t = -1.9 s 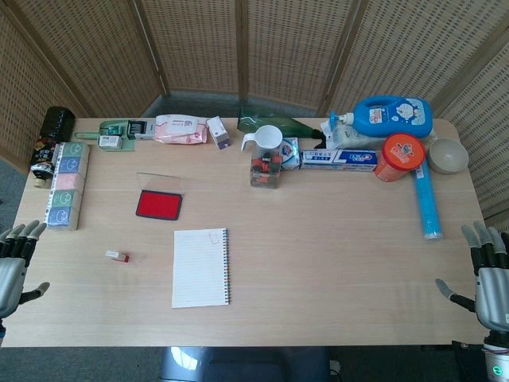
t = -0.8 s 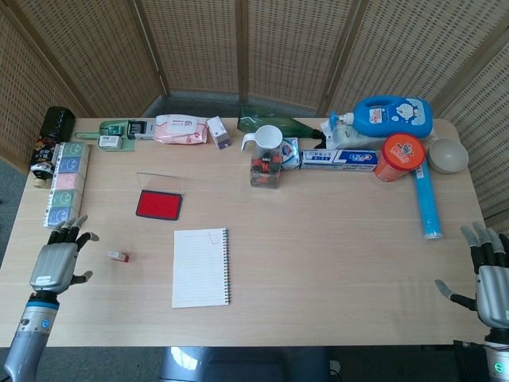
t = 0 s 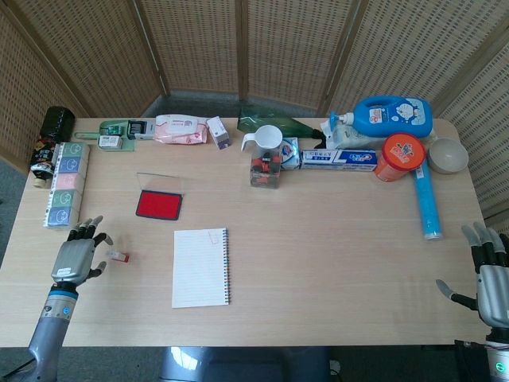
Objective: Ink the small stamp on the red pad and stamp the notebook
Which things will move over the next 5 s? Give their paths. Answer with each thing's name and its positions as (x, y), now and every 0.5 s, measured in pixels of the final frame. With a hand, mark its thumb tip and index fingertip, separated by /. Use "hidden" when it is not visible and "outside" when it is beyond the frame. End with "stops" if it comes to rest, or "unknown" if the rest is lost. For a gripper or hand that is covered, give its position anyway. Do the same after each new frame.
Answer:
small white and red stamp: (117, 256) (117, 256) (117, 256) (117, 256) (118, 256) (117, 248) (119, 229) (137, 210) (148, 209) (153, 205) (151, 204)
left robot hand: (105, 263)/(111, 244) (109, 260)/(116, 244) (111, 259)/(118, 247) (112, 259)/(119, 249) (112, 255)/(117, 253) (109, 246)/(115, 246) (111, 228)/(118, 226) (131, 208)/(136, 204) (143, 207)/(149, 203) (148, 205)/(155, 200) (145, 203)/(152, 199)

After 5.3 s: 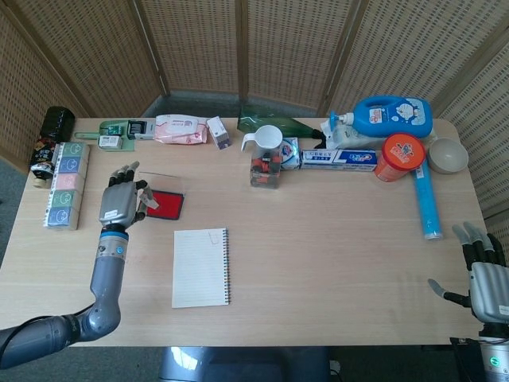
small white and red stamp: (150, 203) (179, 221) (203, 236) (205, 236) (198, 235) (188, 234) (177, 236) stops
left robot hand: (143, 201)/(150, 198) (173, 219)/(180, 217) (197, 234)/(205, 233) (199, 235)/(206, 234) (193, 234)/(200, 232) (183, 232)/(190, 231) (173, 235)/(180, 233) stops

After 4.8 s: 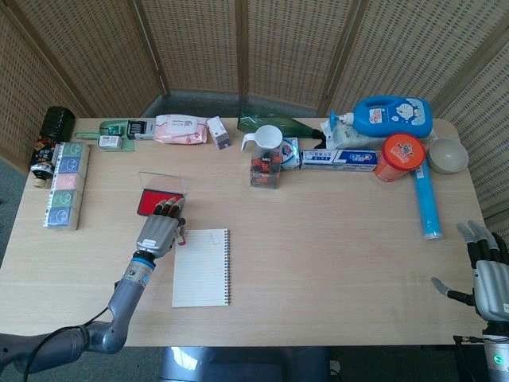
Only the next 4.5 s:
small white and red stamp: (179, 236) (179, 237) (178, 237) (161, 228) (125, 235) (125, 246) (122, 248) (123, 244) stops
left robot hand: (175, 235)/(183, 234) (175, 236)/(183, 235) (174, 236)/(181, 234) (155, 227)/(163, 226) (119, 234)/(127, 232) (118, 247)/(125, 243) (121, 254)/(122, 243) (117, 249)/(117, 237) (96, 253)/(101, 221) (65, 271)/(64, 218)

